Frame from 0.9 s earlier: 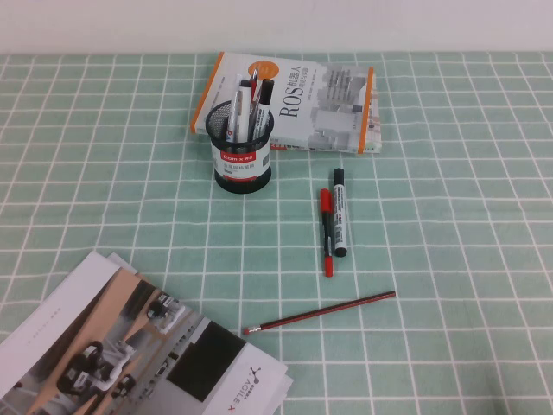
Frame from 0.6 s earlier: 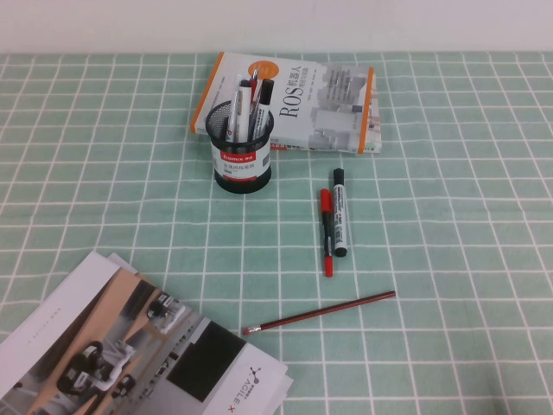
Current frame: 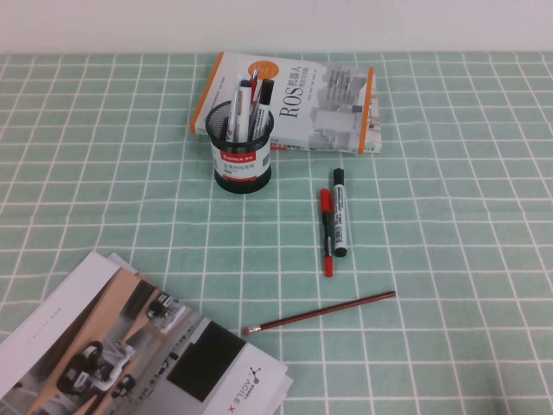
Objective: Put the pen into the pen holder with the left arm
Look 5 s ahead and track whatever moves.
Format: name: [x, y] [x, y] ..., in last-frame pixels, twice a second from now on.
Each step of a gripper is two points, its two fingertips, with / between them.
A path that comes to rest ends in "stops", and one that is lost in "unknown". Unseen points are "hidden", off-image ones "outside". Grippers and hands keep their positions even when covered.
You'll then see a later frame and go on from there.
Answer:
red pencil with eraser: [319, 313] [319, 313] [319, 313] [319, 313] [319, 313] [319, 313] [319, 313] [319, 313] [318, 313] [327, 303] [354, 227]
black robot gripper: outside outside outside outside [170, 252]/[168, 239] [276, 298]/[268, 273] [326, 324]/[316, 294] [329, 326]/[321, 301] [327, 317]/[322, 306] [334, 305]/[330, 297] [357, 232]/[352, 224]

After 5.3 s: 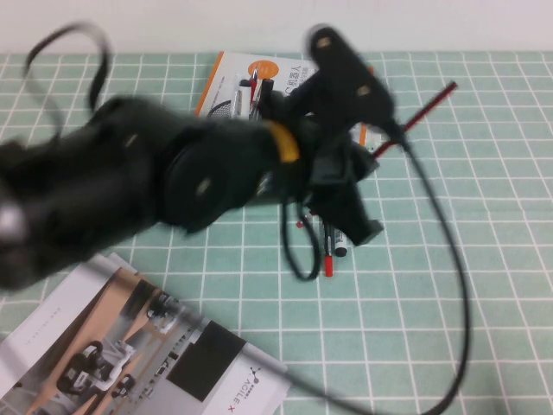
red pencil with eraser: [376, 156] [233, 57] [216, 61] [234, 73] [232, 86] [230, 99] [229, 107] stops
black robot gripper: [377, 164]/[370, 156] [238, 66]/[229, 59] [221, 70]/[212, 67] [239, 83]/[230, 80] [223, 93]/[209, 71] [208, 103]/[188, 62] [199, 109]/[175, 57] outside outside outside outside

